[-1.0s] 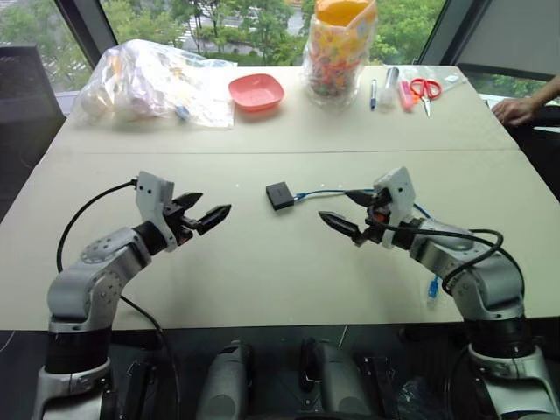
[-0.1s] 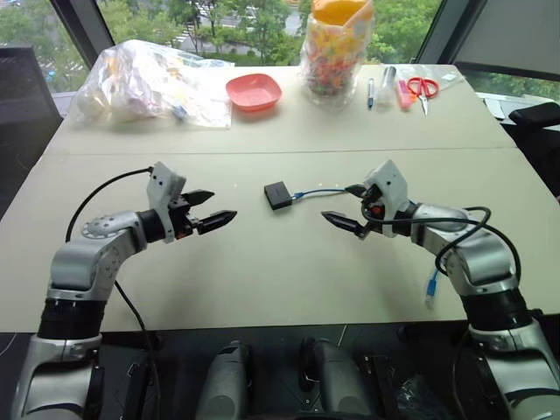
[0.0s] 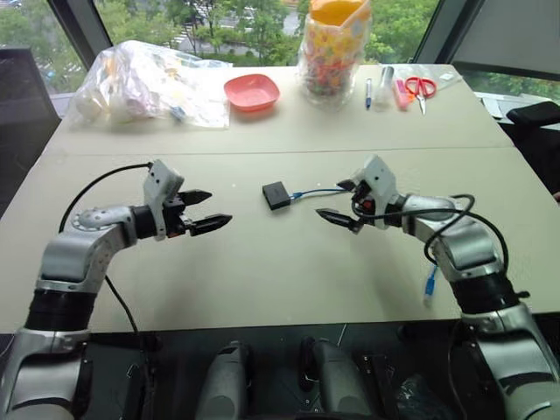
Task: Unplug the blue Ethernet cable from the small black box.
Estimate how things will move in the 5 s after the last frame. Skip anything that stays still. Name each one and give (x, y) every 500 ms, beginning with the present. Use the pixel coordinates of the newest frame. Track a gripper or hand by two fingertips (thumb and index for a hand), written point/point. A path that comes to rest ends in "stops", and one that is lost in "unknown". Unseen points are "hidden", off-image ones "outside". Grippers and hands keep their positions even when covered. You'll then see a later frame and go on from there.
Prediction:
small black box: (277, 195) (269, 196) (263, 187) (274, 144) (272, 150) (267, 149) (261, 128) (268, 128) (267, 123) (268, 137) (270, 154)
blue Ethernet cable: (403, 206) (395, 202) (393, 207) (394, 190) (393, 193) (392, 191) (396, 179) (393, 180) (405, 165) (443, 160) (499, 153)
left gripper: (233, 216)/(213, 194) (224, 229)/(206, 204) (217, 216)/(195, 195) (267, 148)/(255, 141) (269, 148)/(262, 143) (267, 144)/(263, 141) (262, 119)/(258, 122) (269, 120)/(265, 123) (267, 113)/(263, 117) (269, 131)/(265, 130) (272, 153)/(267, 145)
right gripper: (315, 210)/(336, 184) (285, 201)/(299, 180) (284, 200)/(284, 191) (293, 154)/(294, 148) (288, 164)/(291, 147) (289, 169)/(297, 137) (288, 155)/(284, 142) (281, 145)/(277, 131) (288, 129)/(286, 123) (332, 126)/(333, 119) (388, 121)/(392, 115)
hand on the left: outside (549, 143)/(531, 140) (536, 176)/(524, 175) (546, 177)/(534, 179) (551, 176)/(538, 180) (557, 177)/(544, 183) stops
hand on the right: outside (550, 199)/(557, 207) (535, 183)/(540, 190) (540, 184)/(547, 192) (544, 181)/(544, 188) (549, 181)/(545, 187) (549, 180)/(543, 186) (549, 179)/(543, 186) (547, 179)/(543, 186) (548, 181)/(545, 187) (550, 182)/(548, 189)

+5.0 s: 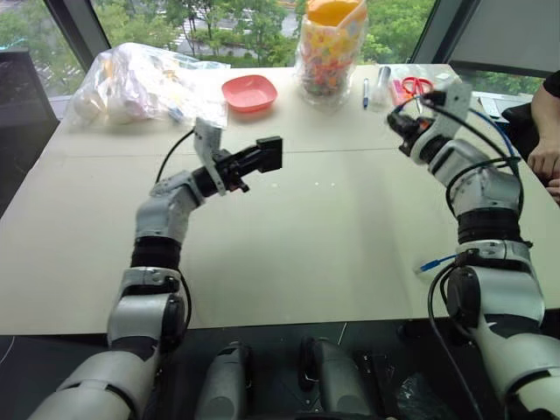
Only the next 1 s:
small black box: (270, 154) (298, 151) (301, 173)
blue Ethernet cable: (499, 153) (473, 193) (468, 203)
left gripper: (272, 153)/(267, 145) (303, 153)/(294, 142) (314, 169)/(301, 159)
right gripper: (388, 121)/(392, 115) (357, 173)/(382, 171) (350, 172)/(384, 172)

